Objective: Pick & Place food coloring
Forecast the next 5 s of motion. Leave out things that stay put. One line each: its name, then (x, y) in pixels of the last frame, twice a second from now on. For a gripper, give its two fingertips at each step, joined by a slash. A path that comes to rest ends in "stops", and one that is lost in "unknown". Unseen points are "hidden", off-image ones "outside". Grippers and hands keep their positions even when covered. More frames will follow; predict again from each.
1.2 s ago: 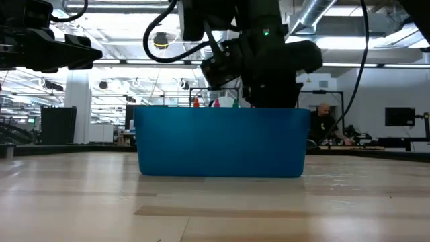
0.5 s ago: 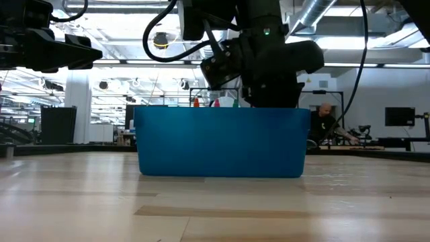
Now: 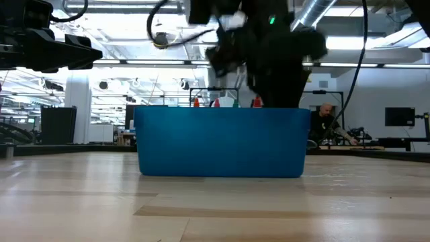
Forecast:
robot's right gripper: (284, 135)/(278, 133) (278, 41)/(273, 50) (324, 25)/(317, 36) (362, 33)/(345, 47) (401, 13)/(372, 30) (400, 33)/(373, 45) (393, 67)/(368, 75) (392, 57)/(367, 68) (393, 42)/(368, 54) stops

